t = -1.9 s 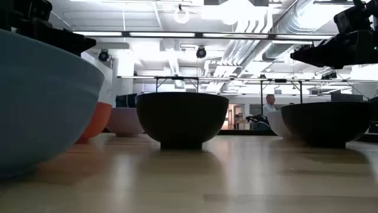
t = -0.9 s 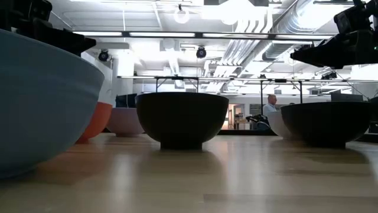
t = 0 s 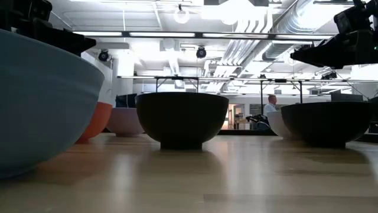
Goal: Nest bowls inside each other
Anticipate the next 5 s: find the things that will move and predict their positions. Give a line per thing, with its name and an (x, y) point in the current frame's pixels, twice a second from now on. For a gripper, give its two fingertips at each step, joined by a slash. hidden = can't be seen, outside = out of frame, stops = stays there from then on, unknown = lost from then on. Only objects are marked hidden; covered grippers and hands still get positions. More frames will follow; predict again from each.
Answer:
robot's left gripper: (96, 36)/(86, 32) (96, 36)/(86, 32) (96, 36)/(86, 32) (96, 36)/(86, 32) (96, 21)/(84, 8) (96, 25)/(86, 14) (99, 38)/(91, 31) (99, 34)/(91, 26) (98, 32)/(89, 24) stops
robot's right gripper: (291, 58)/(289, 58) (291, 58)/(289, 58) (297, 49)/(293, 53) (297, 49)/(294, 54) (297, 50)/(294, 55) (297, 51)/(293, 56) (293, 55)/(290, 58) (295, 15)/(293, 19) outside (296, 16)/(296, 19) (293, 17)/(292, 20)

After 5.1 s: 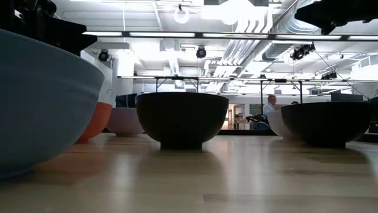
robot's right gripper: (294, 14)/(293, 17) (301, 27)/(303, 31) (305, 17)/(306, 19) (295, 47)/(294, 47) (281, 74)/(281, 76) (285, 96)/(285, 97) (291, 101)/(291, 102) (288, 110)/(288, 111) (286, 111)/(286, 112) (288, 116)/(288, 117) (286, 116)/(286, 117)

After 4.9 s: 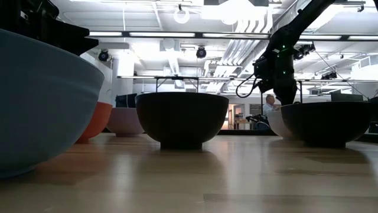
white bowl: (294, 124) (293, 123) (286, 121) (266, 104) (239, 74) (213, 49) (195, 53) (184, 70) (179, 81) (180, 98) (179, 109)
robot's right gripper: (286, 116)/(286, 117) (289, 118)/(289, 118) (289, 119)/(289, 119) (276, 105)/(276, 105) (251, 81)/(251, 81) (228, 60)/(228, 60) (202, 62)/(202, 62) (199, 83)/(199, 83) (192, 87)/(192, 87) (195, 101)/(195, 101) (193, 97)/(196, 102)

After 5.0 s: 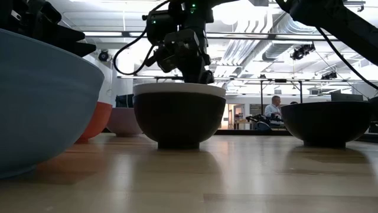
robot's left gripper: (96, 41)/(86, 30) (97, 46)/(88, 35) (106, 42)/(106, 35) (115, 50)/(119, 50) (121, 80)/(122, 80) (113, 100)/(115, 99) (118, 107)/(121, 105) (122, 110)/(125, 108) (120, 110)/(123, 109) (118, 111)/(120, 110) (120, 110)/(120, 110)
robot's right gripper: (193, 97)/(196, 102) (192, 52)/(194, 62) outside outside outside outside stops

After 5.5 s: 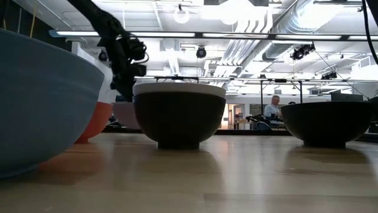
lavender bowl: (134, 115) (148, 88) (162, 62) (170, 65) (178, 69) (185, 73) (183, 94) (182, 97) stops
robot's left gripper: (132, 100)/(132, 100) (151, 78)/(151, 78) (163, 60)/(163, 60) (180, 63)/(180, 63) (190, 55)/(190, 55) (193, 74)/(193, 74) (193, 83)/(192, 79) (182, 63)/(177, 51) (144, 52)/(141, 44) (136, 38)/(134, 31) (136, 27)/(135, 20)
robot's right gripper: outside outside outside outside outside outside outside outside (250, 7)/(251, 15) (284, 56)/(285, 61) (308, 81)/(311, 83)

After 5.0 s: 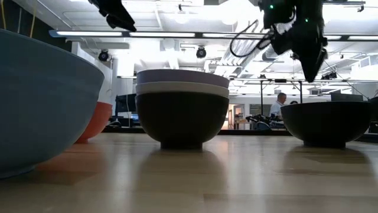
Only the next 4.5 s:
black bowl: (327, 123) (327, 123) (327, 123) (325, 122) (323, 121) (317, 116) (305, 105) (294, 93) (260, 50) (226, 44)
robot's left gripper: (136, 27)/(135, 20) (134, 23)/(133, 16) (134, 23)/(133, 16) (133, 24)/(131, 16) (133, 24)/(131, 17) (132, 25)/(130, 17) (132, 24)/(130, 17) (132, 24)/(130, 17) (132, 25)/(129, 17) (128, 29)/(125, 23)
robot's right gripper: (308, 81)/(311, 83) (325, 102)/(330, 103) (324, 107)/(329, 108) (323, 108)/(329, 108) (324, 107)/(329, 108) (326, 116)/(331, 117) (326, 116)/(326, 116) (305, 91)/(305, 91) (279, 56)/(279, 56) (236, 56)/(236, 56)

